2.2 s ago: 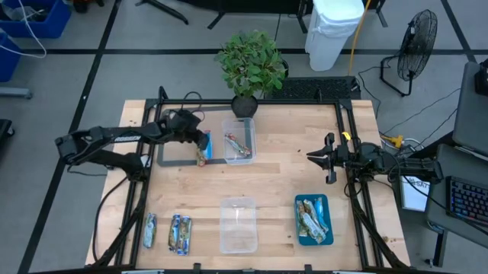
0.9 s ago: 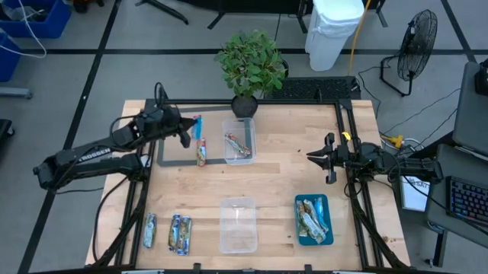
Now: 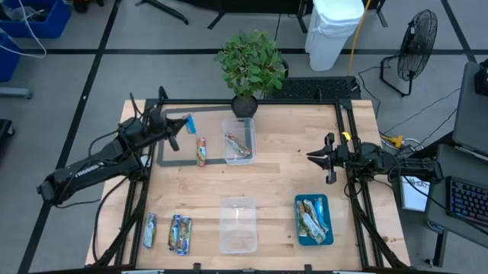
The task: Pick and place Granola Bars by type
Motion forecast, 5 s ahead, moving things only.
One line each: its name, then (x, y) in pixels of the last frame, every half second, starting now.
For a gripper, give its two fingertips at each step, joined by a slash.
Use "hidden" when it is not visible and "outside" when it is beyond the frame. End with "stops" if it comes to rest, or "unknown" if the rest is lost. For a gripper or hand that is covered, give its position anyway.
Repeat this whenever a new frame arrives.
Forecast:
red granola bar with blue back: (190, 124) (200, 139) (208, 154) (210, 142) (212, 131) (227, 133) (239, 136) (238, 140) stops
robot's left gripper: (188, 120)/(188, 120) (197, 134)/(197, 134) (205, 150)/(205, 150) (204, 137)/(204, 137) (204, 127)/(204, 127) (229, 123)/(229, 123) (240, 130)/(240, 130) (238, 134)/(238, 134) (235, 135)/(235, 135) (235, 136)/(235, 136) (239, 138)/(239, 138)

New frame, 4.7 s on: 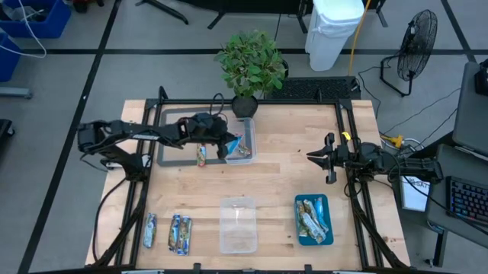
red granola bar with blue back: (234, 145) (239, 142) (240, 143) (240, 144) (240, 143) (240, 143) (240, 143) (235, 135) (234, 132) (235, 138) (237, 148)
robot's left gripper: (237, 138)/(237, 138) (241, 136)/(241, 136) (239, 138)/(239, 138) (238, 136)/(239, 138) (235, 131)/(237, 135) (234, 141)/(236, 145) (241, 149)/(241, 149) (236, 138)/(236, 138) (235, 132)/(236, 132) (232, 130)/(232, 130) (237, 142)/(237, 142)

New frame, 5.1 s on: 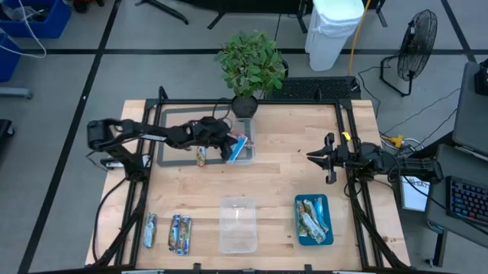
red granola bar: (201, 151) hidden hidden hidden (201, 151) (201, 151) (202, 149) (203, 138) (215, 133) (227, 140) (234, 129)
robot's left gripper: (237, 141)/(238, 141) (198, 145)/(198, 145) (195, 155)/(199, 157) (191, 152)/(198, 155) (198, 154)/(203, 156) (200, 155)/(201, 155) (202, 150)/(202, 150) (203, 144)/(203, 144) (211, 133)/(211, 134) (225, 143)/(225, 143) (233, 132)/(233, 132)

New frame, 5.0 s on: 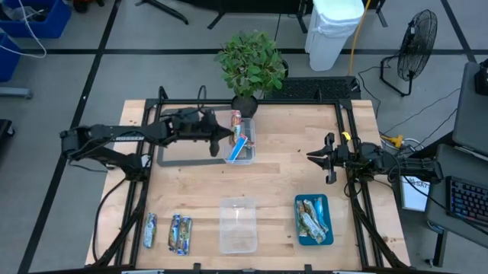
red granola bar: (235, 128) (236, 134) (234, 136) (232, 137) stops
robot's left gripper: (233, 132)/(233, 132) (234, 137)/(234, 138) (233, 140)/(233, 140) (229, 140)/(229, 141) (229, 140)/(229, 141) (229, 140)/(230, 141) (233, 144)/(233, 145) (217, 142)/(217, 143) (194, 190)/(195, 191) (166, 226)/(166, 226) (148, 235)/(149, 235)

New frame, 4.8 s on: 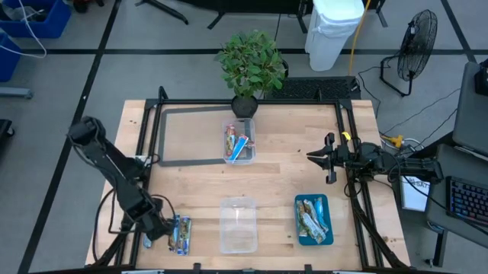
light blue granola bar: (149, 230) (154, 227) (157, 226) hidden (190, 191) (190, 190) (192, 191) (194, 192) (196, 191) (206, 185) (213, 173)
blue granola bar: (175, 232) (175, 232) (179, 231) (186, 229) stops
robot's left gripper: (152, 233)/(153, 233) (146, 232)/(146, 232) (168, 221)/(169, 222) (177, 194)/(178, 194) (187, 188)/(187, 188) (184, 185)/(189, 188) (180, 186)/(187, 190) (190, 190)/(194, 193) (193, 188)/(193, 188) (204, 184)/(204, 184) (213, 166)/(213, 166)

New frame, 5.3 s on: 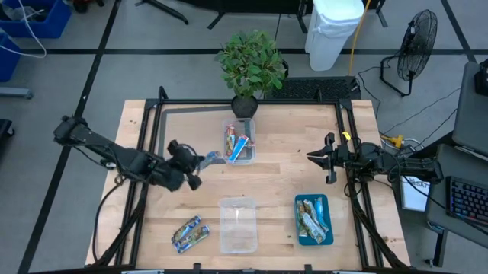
light blue granola bar: (207, 161) (217, 164) (228, 184) (235, 199) (235, 205) (233, 206) (234, 206) stops
robot's left gripper: (205, 156)/(205, 156) (213, 161)/(213, 161) (225, 178)/(225, 178) (235, 197)/(235, 197) (234, 204)/(234, 204) (232, 203)/(232, 203) (233, 203)/(233, 203) (234, 203)/(234, 204) (233, 204)/(233, 205) (212, 220)/(212, 221) (201, 220)/(202, 222)

